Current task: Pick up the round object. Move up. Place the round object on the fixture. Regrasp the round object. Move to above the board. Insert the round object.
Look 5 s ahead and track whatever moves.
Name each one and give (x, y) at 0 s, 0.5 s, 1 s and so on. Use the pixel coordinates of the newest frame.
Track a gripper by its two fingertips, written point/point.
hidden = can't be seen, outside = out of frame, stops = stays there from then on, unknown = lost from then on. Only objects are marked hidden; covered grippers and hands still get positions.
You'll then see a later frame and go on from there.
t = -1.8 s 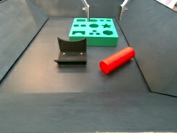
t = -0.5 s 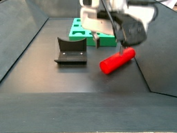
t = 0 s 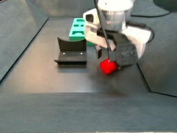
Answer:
red cylinder: (117, 60) (117, 60) (118, 61) (118, 61) (120, 52) (122, 44) (124, 33) (123, 22) (108, 17) (95, 16) (82, 15)
gripper: (100, 59)/(118, 67) (101, 63)/(119, 72) (106, 65)/(114, 69) (105, 65)/(113, 69) (107, 62)/(116, 66) (108, 52)/(117, 56) (110, 39)/(120, 44) (112, 25)/(124, 29) (97, 23)/(109, 25) (86, 23)/(97, 24) (77, 23)/(88, 24)

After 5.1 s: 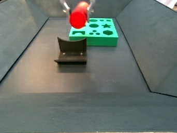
red cylinder: (80, 15) (72, 12) (70, 12) (71, 21) (71, 31) (72, 40) stops
gripper: (74, 22)/(85, 22) (66, 18)/(77, 18) (64, 17)/(76, 17) (67, 31)/(77, 30) (68, 46)/(77, 46) (67, 52)/(76, 52) (60, 48)/(80, 48) (57, 33)/(79, 33) (54, 18)/(78, 17) outside outside

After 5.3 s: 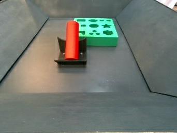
red cylinder: (72, 40) (72, 40) (72, 40) (72, 40) (72, 40) (72, 40) (72, 40) (72, 36) (73, 23) (76, 7) hidden
gripper: outside outside outside outside outside (60, 14)/(82, 12) (61, 28)/(81, 27) (67, 29)/(76, 28) (68, 15)/(78, 14) outside outside

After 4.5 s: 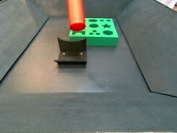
red cylinder: (76, 7) hidden hidden hidden hidden hidden hidden (100, 2) (100, 7) (97, 9) (94, 12)
gripper: outside outside outside outside outside outside outside outside outside outside (90, 1)/(98, 1)

